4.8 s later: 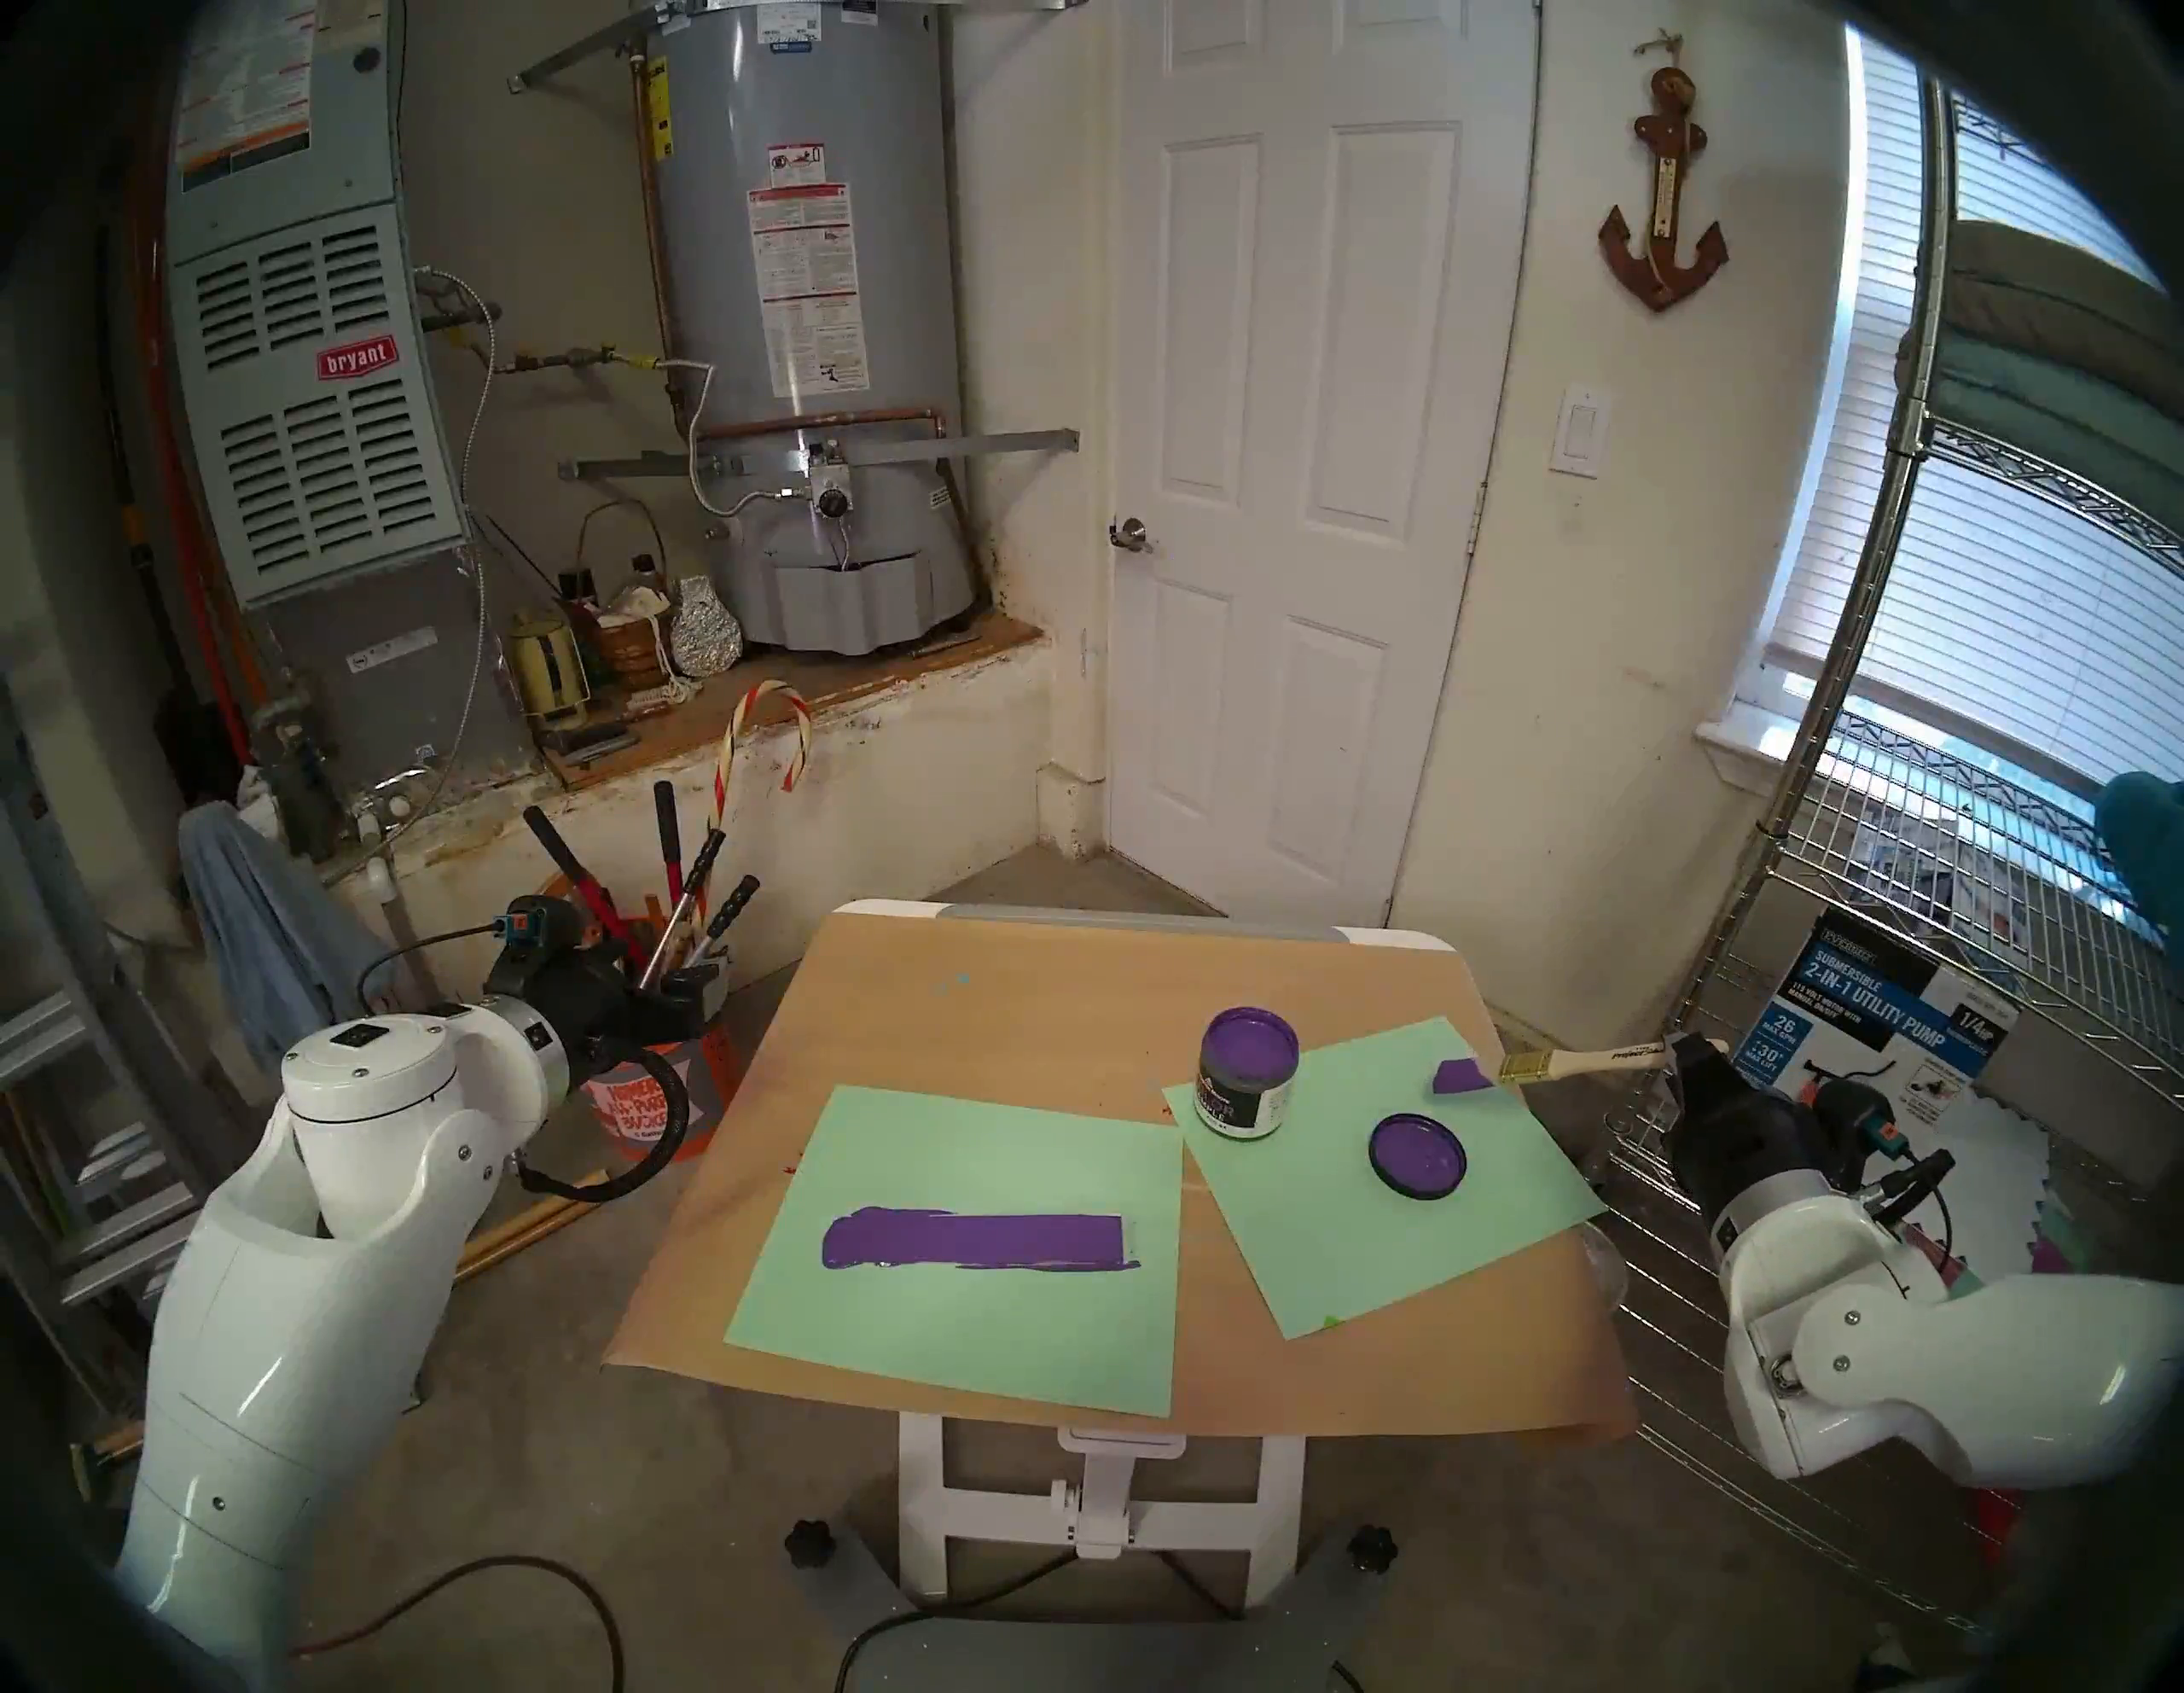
wooden-handled paintbrush: [1570, 1065] [1571, 1073] [1573, 1082] [1566, 1104] [1576, 1110] [1580, 1118] [1574, 1136] [1573, 1143] [1562, 1147] [1549, 1152] [1535, 1156]
robot's right gripper: [1668, 1035]/[1666, 1032] [1683, 1070]/[1682, 1067] [1672, 1060]/[1671, 1056] [1664, 1085]/[1664, 1082] [1678, 1099]/[1678, 1096] [1694, 1105]/[1693, 1102] [1691, 1119]/[1691, 1117] [1688, 1112]/[1688, 1109] [1672, 1152]/[1671, 1149] [1663, 1129]/[1663, 1126] [1640, 1135]/[1639, 1132]

